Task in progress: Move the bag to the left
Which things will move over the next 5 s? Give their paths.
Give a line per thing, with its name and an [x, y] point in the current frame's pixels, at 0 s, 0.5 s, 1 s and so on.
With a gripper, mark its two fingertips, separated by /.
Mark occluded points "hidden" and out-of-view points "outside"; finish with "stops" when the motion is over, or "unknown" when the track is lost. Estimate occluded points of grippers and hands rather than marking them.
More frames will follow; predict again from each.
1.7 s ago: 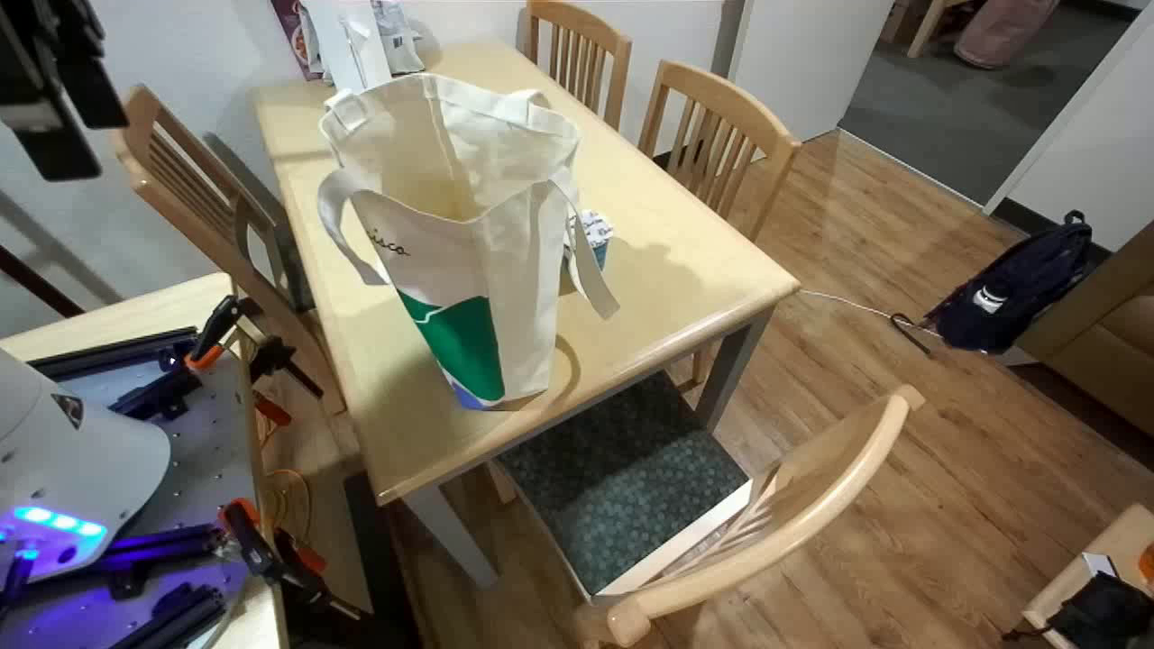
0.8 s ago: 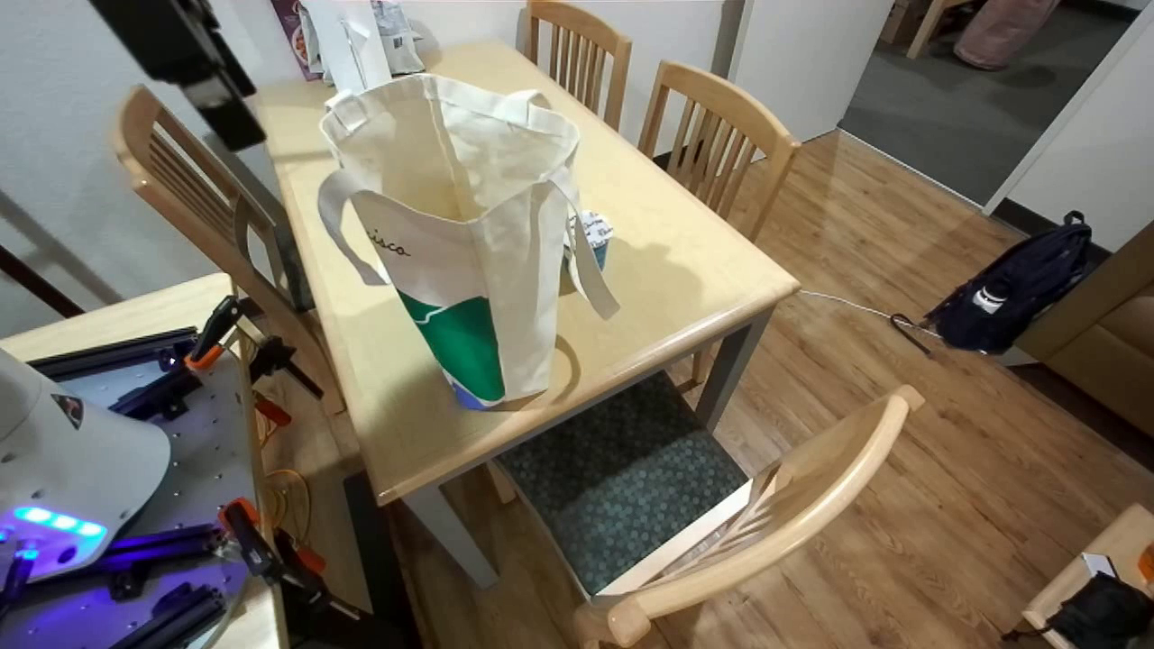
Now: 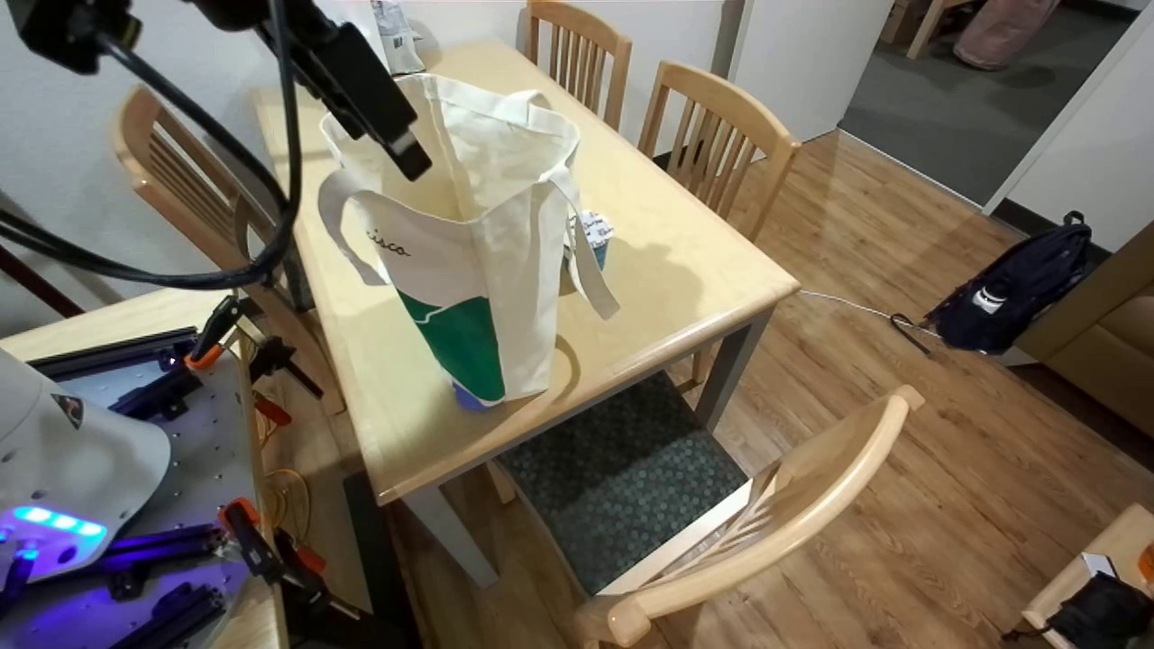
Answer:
gripper: [419, 172]/[368, 135] [467, 128]/[389, 113] [495, 115]/[413, 105] [503, 109]/[418, 112] [508, 97]/[434, 118] [489, 93]/[421, 128] [489, 97]/[420, 132] [472, 93]/[396, 115] [422, 58]/[332, 58] [347, 75]/[253, 57] [325, 116]/[234, 98]

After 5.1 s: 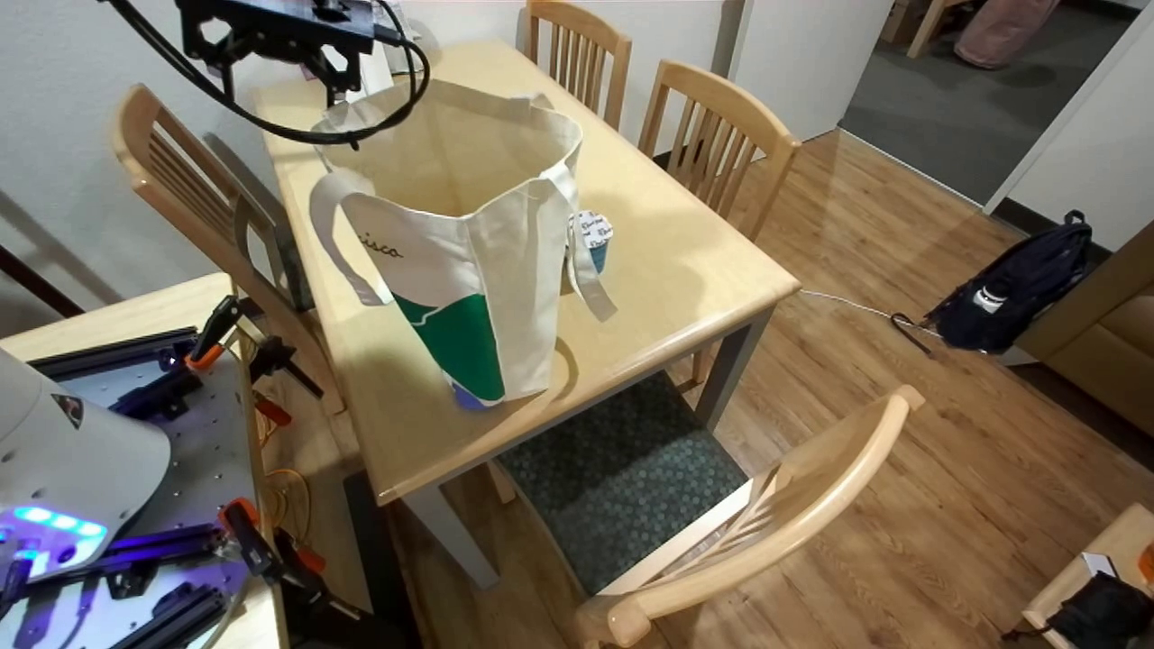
white canvas tote bag: [458, 236] [461, 236] [462, 236] [459, 236] [458, 228] [458, 215] [459, 196] [465, 162] [473, 144] [474, 140] [491, 156]
gripper: [327, 116]/[237, 99] [346, 81]/[255, 71] [360, 123]/[274, 105] [352, 163]/[300, 148] [355, 129]/[344, 127] [404, 111]/[402, 111] [423, 102]/[422, 103] [437, 97]/[436, 97] [433, 105]/[432, 105] [421, 123]/[421, 123] [438, 158]/[438, 159]

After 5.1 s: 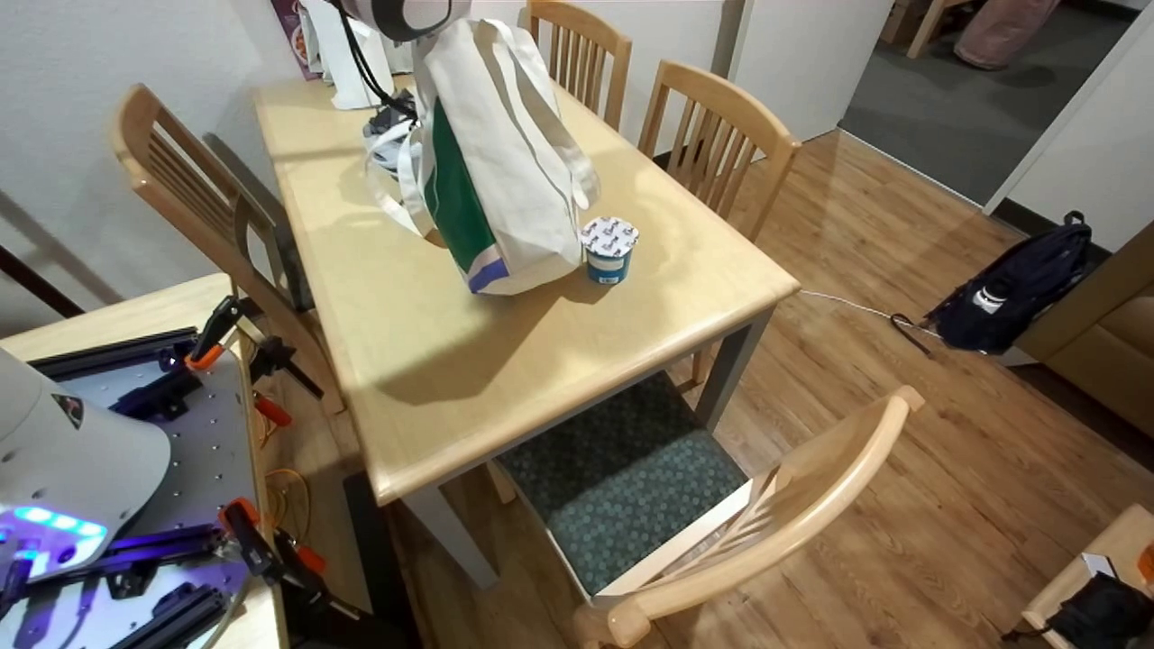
white canvas tote bag: [494, 159] [498, 168] [496, 179] [498, 194] [489, 217] [420, 252] [341, 292] [336, 309] [352, 274] [354, 266] [364, 303]
gripper: [440, 162]/[439, 162] [444, 166]/[443, 167] [457, 164]/[456, 164] [470, 184]/[469, 185] [460, 198]/[459, 199] [364, 281]/[363, 281] [313, 307]/[289, 306] [328, 271]/[285, 265] [329, 210]/[282, 210] [246, 136]/[187, 140] [148, 69]/[76, 69]

